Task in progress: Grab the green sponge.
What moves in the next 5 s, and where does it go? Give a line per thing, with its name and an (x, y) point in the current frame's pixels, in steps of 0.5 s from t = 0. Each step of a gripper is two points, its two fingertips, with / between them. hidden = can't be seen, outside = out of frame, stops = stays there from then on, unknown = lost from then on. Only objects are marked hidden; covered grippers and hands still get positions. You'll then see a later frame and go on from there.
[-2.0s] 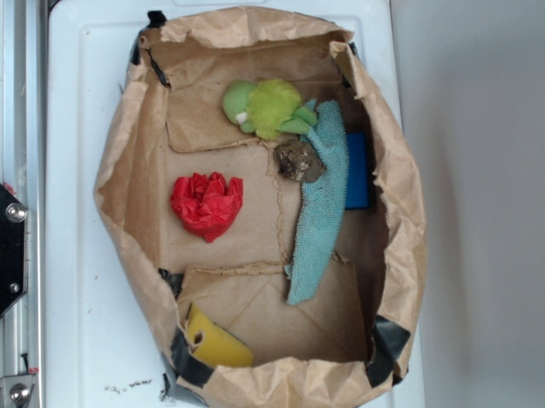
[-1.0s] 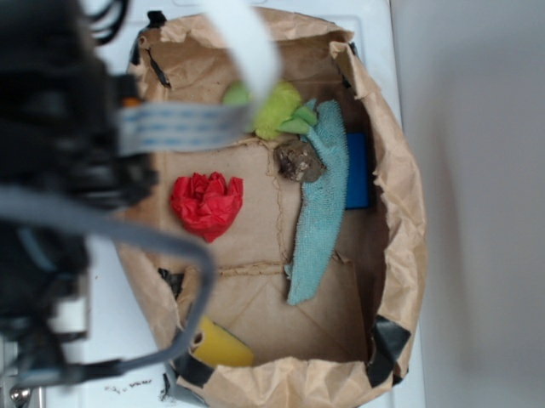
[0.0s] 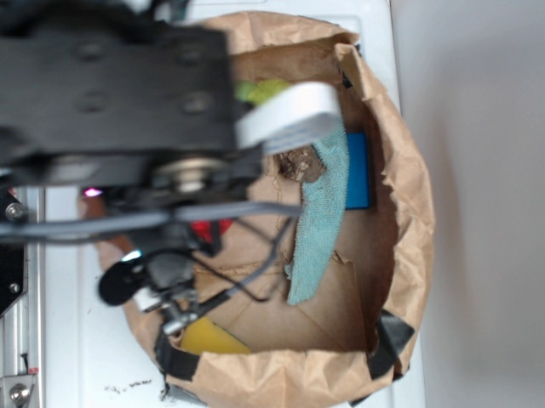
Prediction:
robot's right gripper: (131, 190)/(167, 282) (113, 200)/(149, 293) (112, 199)/(146, 293) (180, 208)/(221, 296) (211, 207)/(258, 292) (222, 205)/(261, 281) (212, 230)/(244, 306) (210, 241)/(240, 315) (206, 264)/(234, 338) (208, 275)/(234, 351) (200, 275)/(223, 353)

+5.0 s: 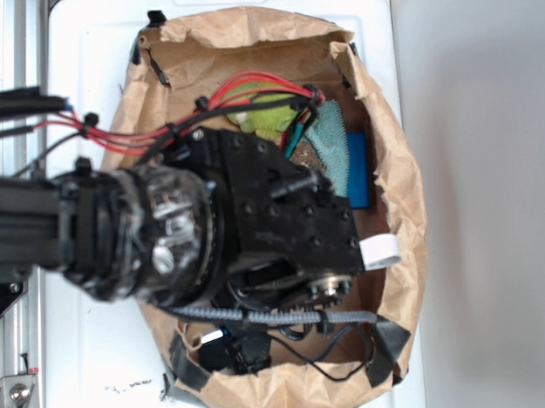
robot's right gripper: (200, 275)/(223, 353) (196, 278)/(211, 360) (204, 287)/(208, 373) (203, 289)/(207, 375) (212, 290)/(214, 374) (248, 293)/(243, 371) (234, 312)/(222, 390) (205, 325)/(185, 404) (190, 343)/outside (180, 353)/outside (180, 371)/outside

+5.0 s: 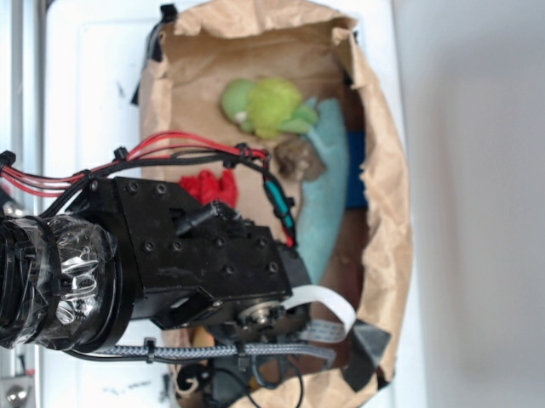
yellow and green sponge: (221, 353) (221, 353) (216, 349) (226, 332) (231, 326) (219, 326) (215, 326) (215, 327) (217, 335) stops
red crumpled paper: (204, 201) (204, 201) (204, 201) hidden hidden hidden hidden hidden (201, 196) (196, 184) (196, 182)
robot's right gripper: (180, 371)/outside (179, 379)/(173, 402) (181, 370)/(175, 393) (213, 310)/(213, 333) (230, 304)/(230, 337) (231, 293)/(229, 372) (225, 308)/(223, 389) (212, 326)/outside (210, 337)/outside (210, 339)/outside (213, 337)/outside

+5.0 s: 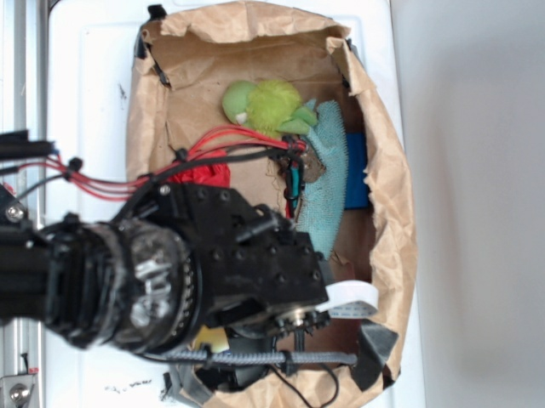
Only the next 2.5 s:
robot's right gripper: (213, 337)/outside (215, 339)/outside (214, 352)/(213, 400) (214, 358)/(212, 403) (218, 293)/(220, 339) (249, 259)/(256, 306)

